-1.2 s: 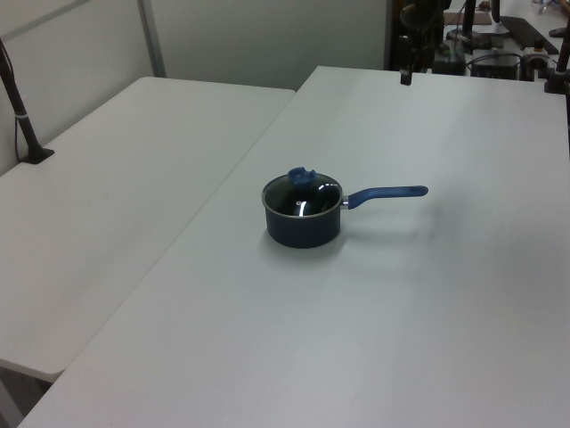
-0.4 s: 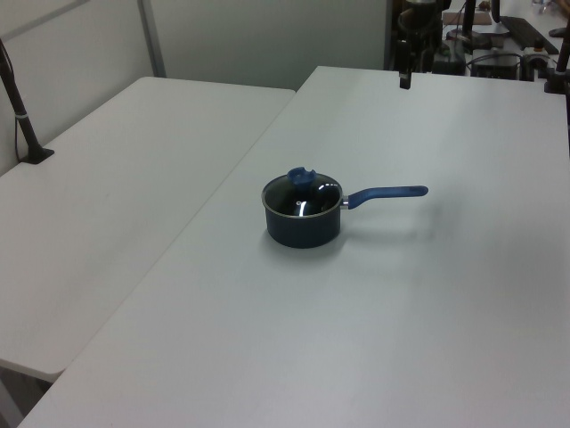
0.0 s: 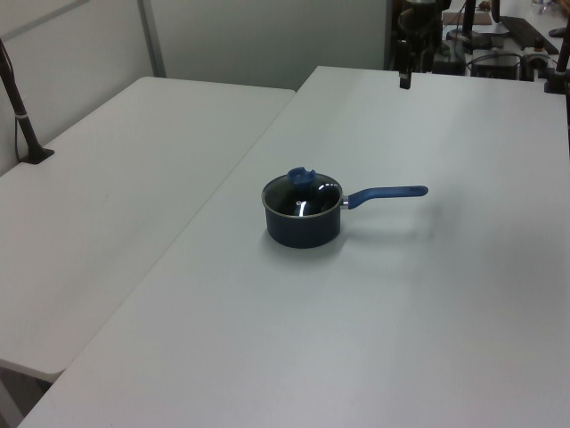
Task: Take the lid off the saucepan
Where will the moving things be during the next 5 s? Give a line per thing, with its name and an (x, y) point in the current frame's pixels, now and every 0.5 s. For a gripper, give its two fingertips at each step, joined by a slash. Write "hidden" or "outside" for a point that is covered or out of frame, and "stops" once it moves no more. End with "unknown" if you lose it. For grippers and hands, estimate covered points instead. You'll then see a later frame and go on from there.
glass lid with blue knob: (302, 193) (302, 193) (302, 193) (302, 193) (301, 194) (298, 191) (315, 165) (367, 190) (396, 239) (401, 271) (397, 274)
gripper: (426, 72)/(405, 89) (421, 68)/(400, 84) (352, 112)/(332, 128) (318, 155)/(296, 171) (310, 177)/(291, 195) (305, 182)/(294, 195) (309, 143)/(298, 156) (370, 168)/(365, 184) (402, 232)/(401, 252) (403, 256)/(398, 276) (403, 258)/(396, 280)

